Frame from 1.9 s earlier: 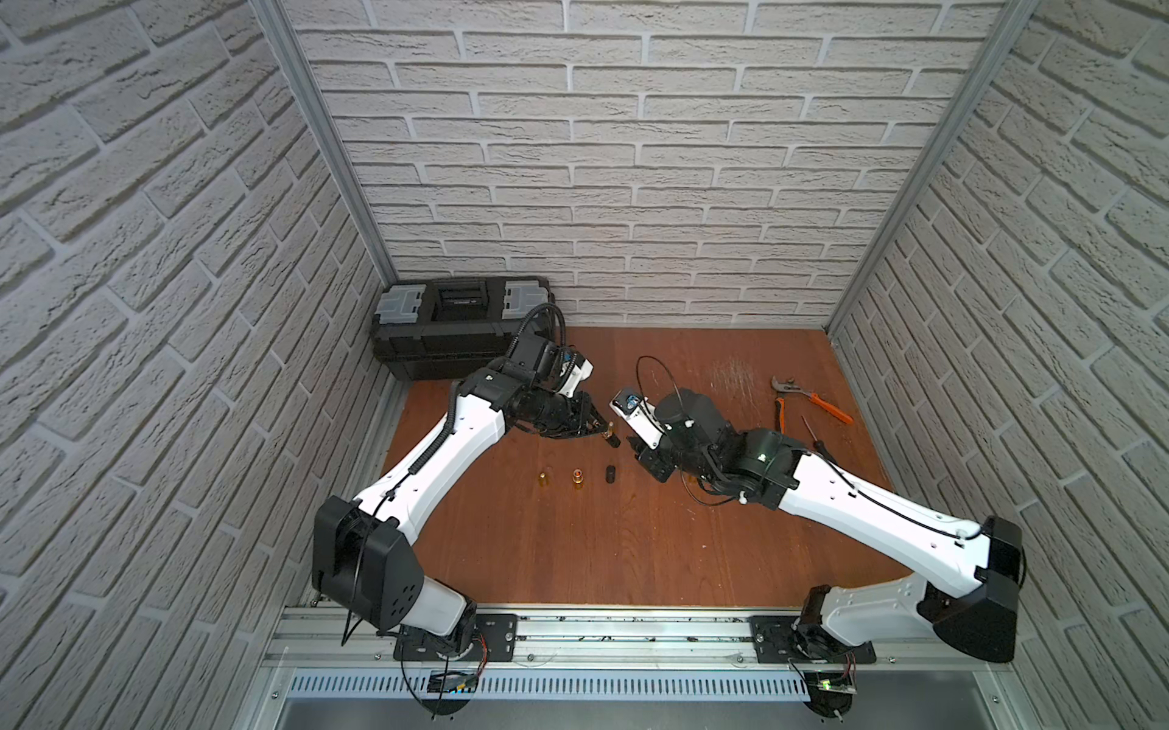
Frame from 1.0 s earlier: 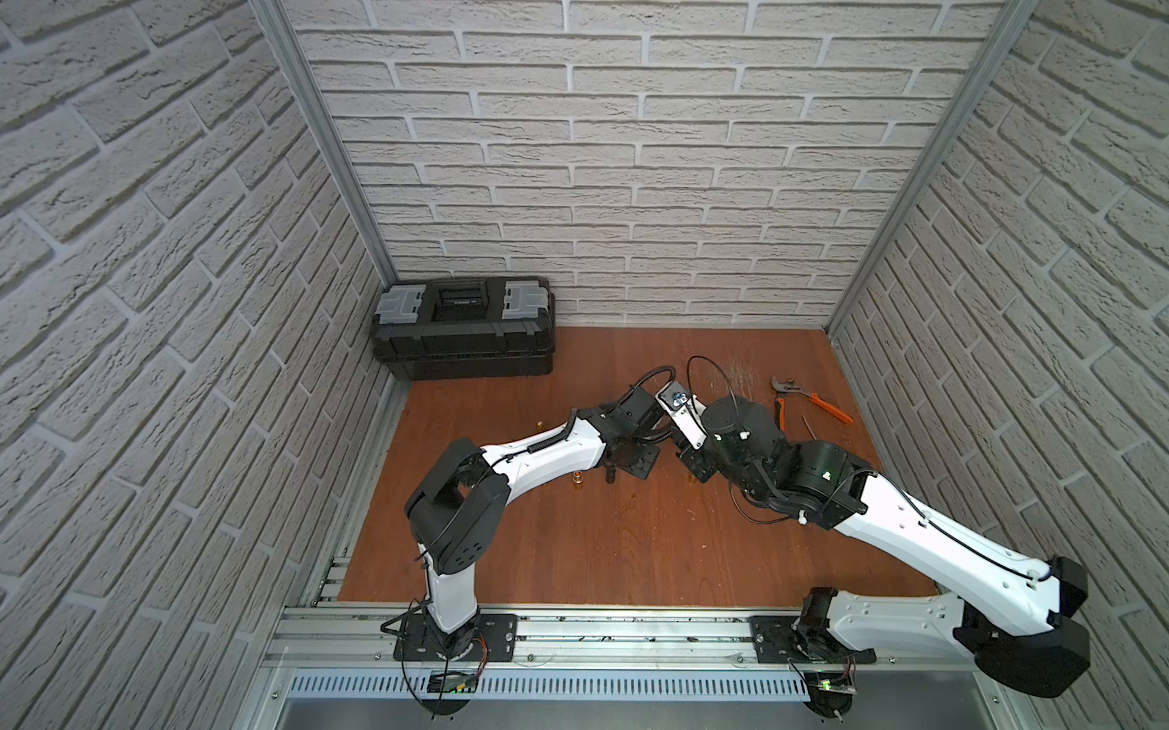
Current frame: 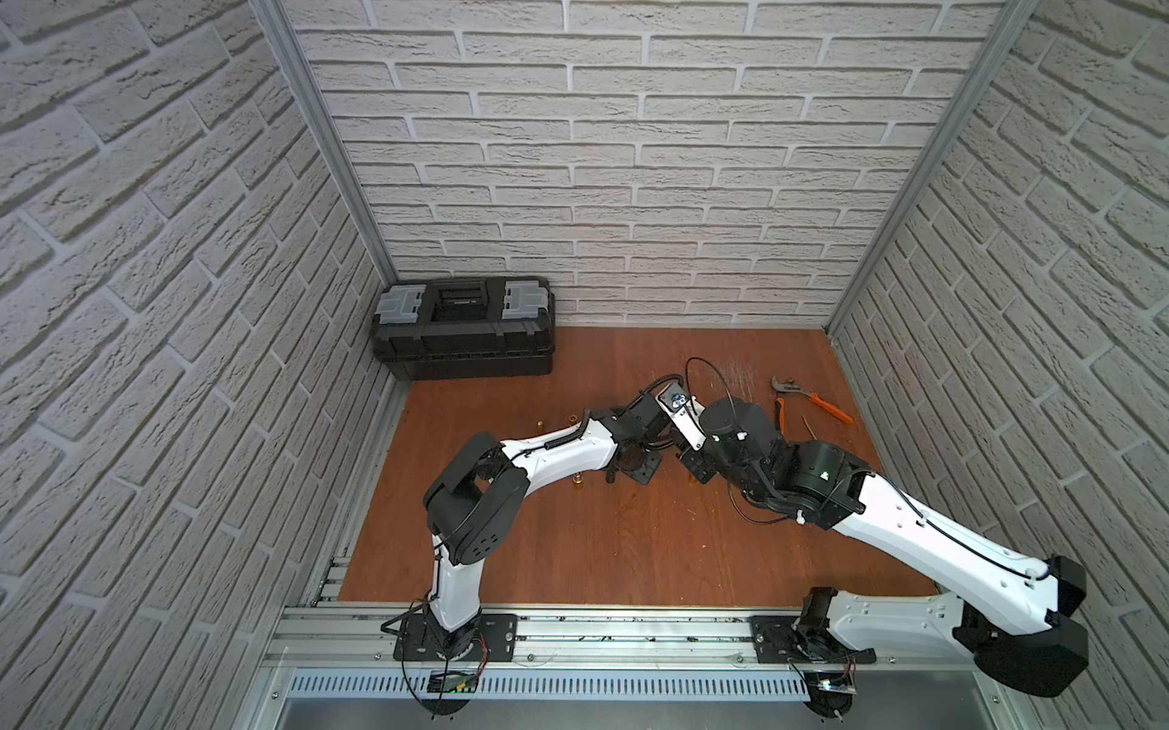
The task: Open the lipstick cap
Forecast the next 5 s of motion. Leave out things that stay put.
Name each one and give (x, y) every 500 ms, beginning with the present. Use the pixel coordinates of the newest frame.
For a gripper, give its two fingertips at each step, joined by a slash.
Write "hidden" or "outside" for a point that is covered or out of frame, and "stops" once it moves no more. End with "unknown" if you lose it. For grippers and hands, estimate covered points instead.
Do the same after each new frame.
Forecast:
gold lipstick base: hidden (694, 473) hidden hidden hidden (681, 445) (669, 440) (650, 441) (638, 435) (622, 419) (670, 424)
gold lipstick cap: hidden (696, 467) hidden hidden hidden (680, 438) (661, 431) (639, 432) (626, 426) (611, 413) hidden
robot's left gripper: (633, 460)/(648, 470) (669, 425)/(686, 437) (694, 457)/(709, 471) (694, 460)/(708, 474) (697, 463)/(704, 470) (689, 457)/(695, 461) (660, 420)/(666, 420) (639, 427)/(643, 427) (629, 422)/(633, 421) (611, 410)/(615, 408) (626, 430)/(632, 431)
robot's right gripper: (675, 429)/(688, 416) (707, 423)/(722, 410) (726, 427)/(743, 414) (724, 433)/(741, 420) (724, 433)/(741, 420) (723, 433)/(740, 420) (688, 448)/(703, 432) (651, 450)/(662, 435) (642, 441)/(646, 435) (647, 444)/(651, 438) (679, 436)/(684, 430)

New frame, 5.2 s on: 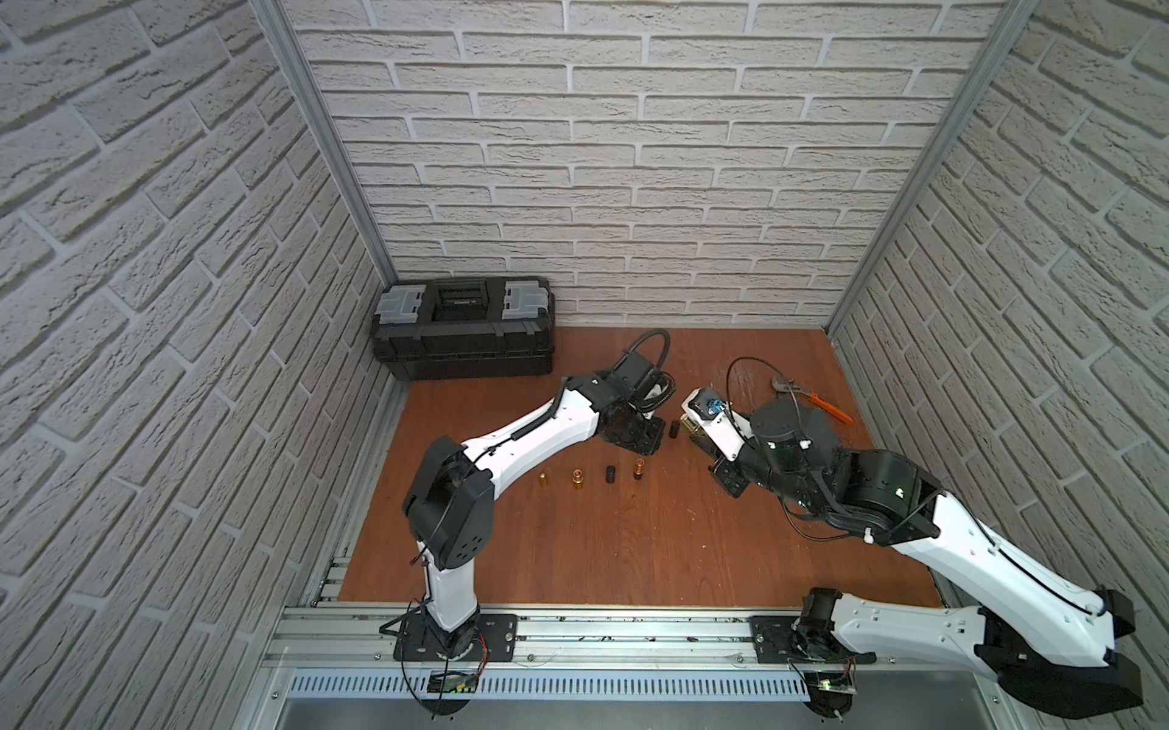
gold lipstick base: (690, 427) (698, 429) (696, 432) (693, 433) (686, 428) (667, 424) (623, 422) (603, 425) (599, 423) (599, 423) hidden
robot's left gripper: (651, 443)/(657, 445) (679, 456)/(684, 460) (675, 463)/(680, 467) (672, 467)/(679, 473) (672, 448)/(688, 459) (618, 402)/(636, 402) (601, 406)/(618, 403) (611, 427)/(624, 424) (616, 429)/(621, 428) (616, 428)/(620, 426) (644, 424)/(650, 426)
robot's right gripper: (695, 436)/(700, 430) (701, 442)/(706, 437) (701, 442)/(706, 436) (699, 442)/(704, 436) (694, 443)/(699, 437) (676, 438)/(681, 432) (631, 443)/(635, 438) (618, 439)/(623, 433) (618, 437)/(622, 431) (617, 436)/(627, 424) (663, 418)/(676, 405)

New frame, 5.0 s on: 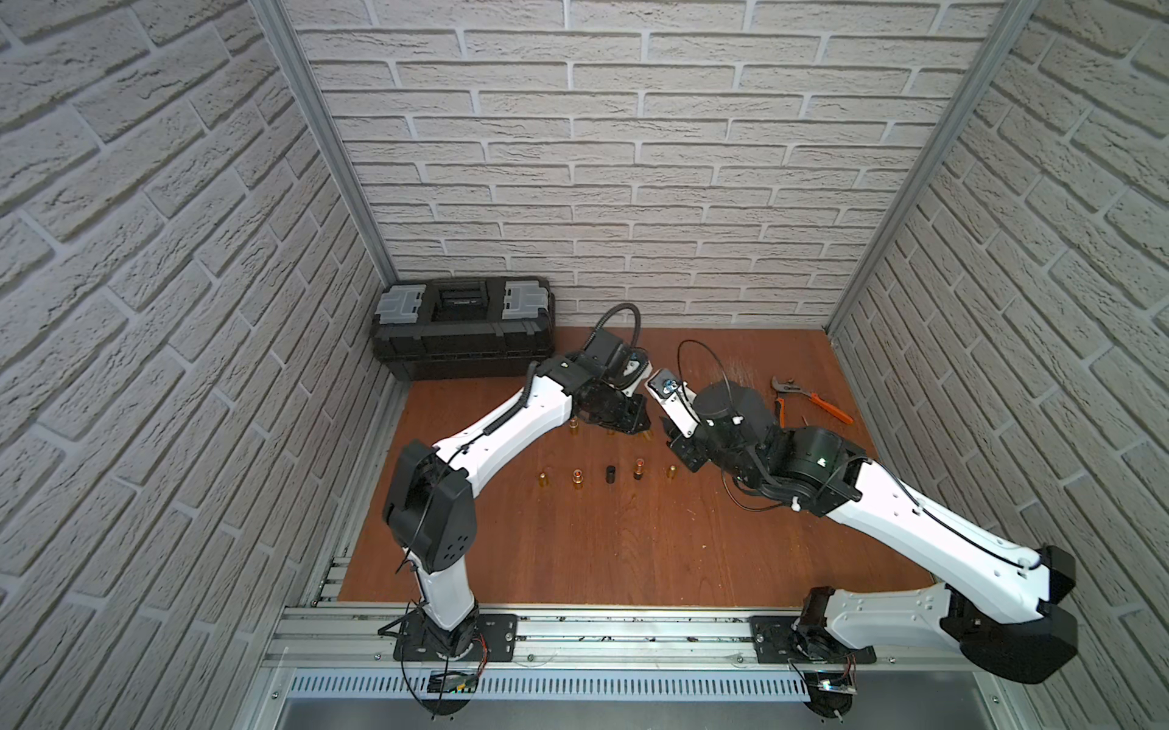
robot's left gripper: (644, 424)/(650, 426) (691, 442)/(696, 446) (701, 454)/(706, 459) (695, 458)/(703, 466) (694, 450)/(708, 462) (676, 403)/(693, 412) (582, 399)/(609, 402) (486, 406)/(530, 404) (454, 433)/(496, 433) (452, 440)/(494, 441) (451, 431)/(492, 431)
robot's right gripper: (663, 418)/(676, 405) (718, 419)/(733, 407) (726, 426)/(741, 415) (723, 428)/(739, 417) (710, 436)/(756, 405) (743, 413)/(805, 396) (735, 410)/(796, 396) (765, 410)/(819, 411) (756, 422)/(802, 424) (745, 417)/(789, 417) (742, 424)/(785, 423)

